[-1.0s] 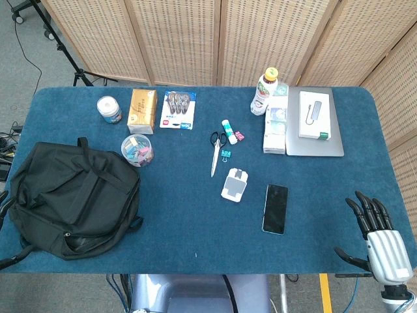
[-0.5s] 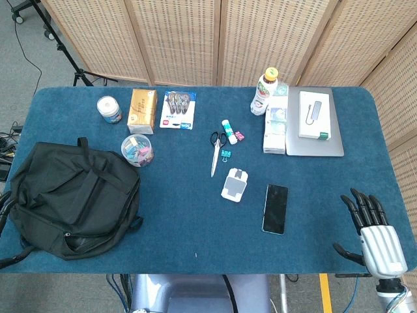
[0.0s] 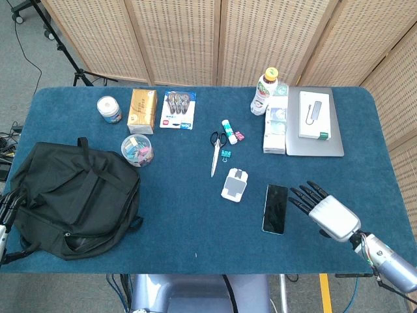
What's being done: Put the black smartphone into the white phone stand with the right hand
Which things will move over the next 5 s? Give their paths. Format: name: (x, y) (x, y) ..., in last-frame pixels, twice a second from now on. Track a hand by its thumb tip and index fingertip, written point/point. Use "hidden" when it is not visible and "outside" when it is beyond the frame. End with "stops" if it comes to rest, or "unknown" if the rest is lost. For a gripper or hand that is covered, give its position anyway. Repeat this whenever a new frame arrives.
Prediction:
black smartphone: (275, 209) (275, 209) (275, 209) (276, 211) (280, 215) (285, 203) (278, 169) (260, 160) (235, 170) (231, 174) (237, 178)
right robot hand: (321, 231)/(290, 199) (288, 220)/(268, 211) (283, 216)/(259, 213) (283, 217)/(257, 212) (287, 222)/(263, 212) (293, 212)/(271, 201) (289, 178)/(261, 173) (269, 168)/(240, 171) (247, 177)/(227, 162) (242, 182)/(223, 168) (249, 185)/(229, 173)
left robot hand: (36, 248)/(26, 196) (38, 244)/(27, 194) (34, 239)/(18, 187) (34, 236)/(17, 185) (36, 235)/(20, 185) (40, 237)/(27, 186) (39, 239)/(23, 188) (38, 242)/(23, 191) (35, 243)/(20, 188) (36, 243)/(22, 188) (38, 243)/(23, 190)

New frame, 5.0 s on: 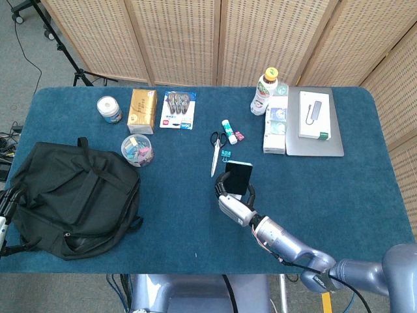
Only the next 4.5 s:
right robot hand: (249, 185)/(229, 173) (255, 186)/(237, 174) (253, 188)/(235, 176) (252, 190)/(234, 177) (251, 191)/(234, 177) (250, 194)/(234, 179) (239, 192)/(231, 177) (246, 166)/(236, 157) (293, 160)/(283, 144) (334, 205)/(330, 160)

